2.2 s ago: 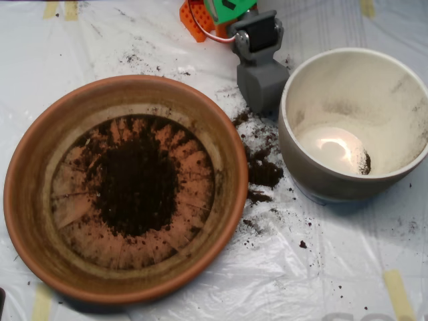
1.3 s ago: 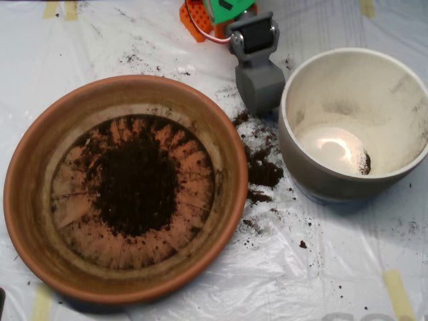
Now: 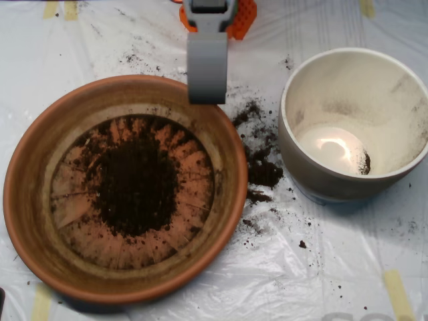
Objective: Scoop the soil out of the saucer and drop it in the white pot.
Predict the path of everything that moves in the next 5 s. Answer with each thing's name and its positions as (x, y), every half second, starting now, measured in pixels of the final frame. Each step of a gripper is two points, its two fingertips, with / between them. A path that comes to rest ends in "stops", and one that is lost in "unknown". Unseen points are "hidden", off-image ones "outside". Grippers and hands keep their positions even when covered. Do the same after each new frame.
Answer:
gripper: (209, 96)/(206, 92) (179, 120)/(168, 139) (172, 132)/(158, 162) (160, 138)/(136, 186) (154, 161)/(130, 220) (159, 186)/(155, 196) (169, 181)/(169, 182) (197, 153)/(197, 154) (269, 118)/(270, 118) (354, 105)/(373, 111) (347, 99)/(419, 123)

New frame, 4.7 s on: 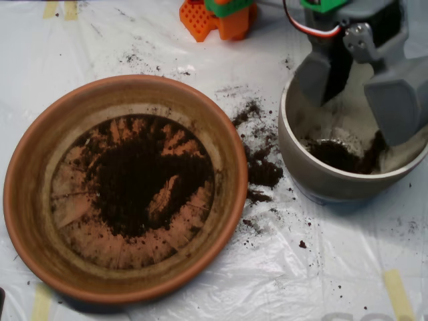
gripper: (354, 106)/(409, 125) (343, 101)/(411, 128) (292, 100)/(323, 131) (152, 125)/(115, 169) (132, 137)/(94, 186) (123, 152)/(85, 203) (128, 166)/(103, 202) (109, 166)/(87, 192) (121, 174)/(111, 188) (132, 168)/(131, 169) (134, 158)/(134, 159)

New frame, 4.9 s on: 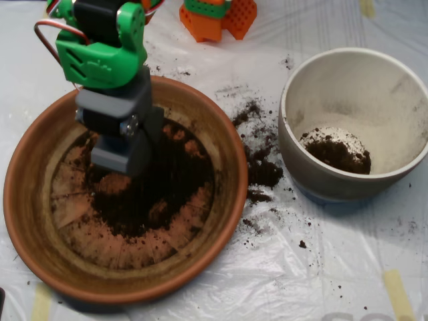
gripper: (130, 161)/(130, 162) (190, 138)/(190, 138) (304, 102)/(305, 102) (339, 106)/(377, 123) (351, 92)/(418, 113) (345, 90)/(408, 112) (245, 106)/(254, 139) (172, 126)/(154, 171) (168, 140)/(151, 197) (164, 149)/(143, 219) (163, 158)/(146, 211)

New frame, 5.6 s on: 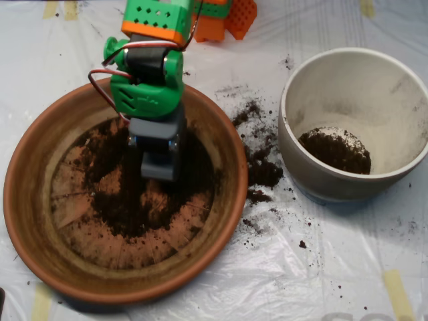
gripper: (166, 168)/(166, 169) (185, 145)/(185, 145) (238, 110)/(238, 111) (342, 93)/(343, 94) (352, 87)/(406, 109) (357, 80)/(421, 102) (300, 81)/(340, 107) (198, 115)/(194, 166) (156, 131)/(131, 190) (144, 145)/(113, 221) (144, 157)/(120, 236)

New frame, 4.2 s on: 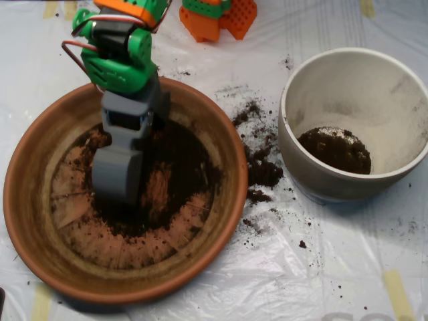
dark soil: (146, 174) (147, 173) (147, 173) (148, 171) (151, 168) stops
gripper: (147, 134)/(118, 198) (145, 152)/(116, 231) (144, 161)/(123, 232) (136, 167)/(129, 188) (155, 149)/(155, 149) (166, 139)/(166, 139) (214, 106)/(214, 106) (334, 85)/(334, 85) (343, 101)/(392, 126) (352, 91)/(423, 121) (297, 89)/(337, 126)

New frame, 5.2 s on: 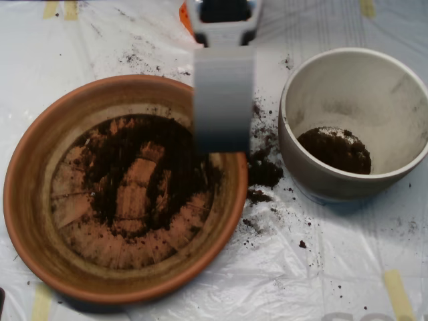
dark soil: (152, 166) (152, 166) (152, 166) (152, 166) (152, 165) (156, 162) (159, 161) stops
gripper: (234, 97)/(232, 141) (161, 128)/(127, 174) (136, 132)/(86, 193) (129, 152)/(89, 220) (125, 164)/(99, 217) (121, 153)/(110, 175) (152, 137)/(152, 137) (166, 136)/(166, 136) (238, 96)/(238, 96) (350, 83)/(353, 84) (353, 86)/(425, 111)

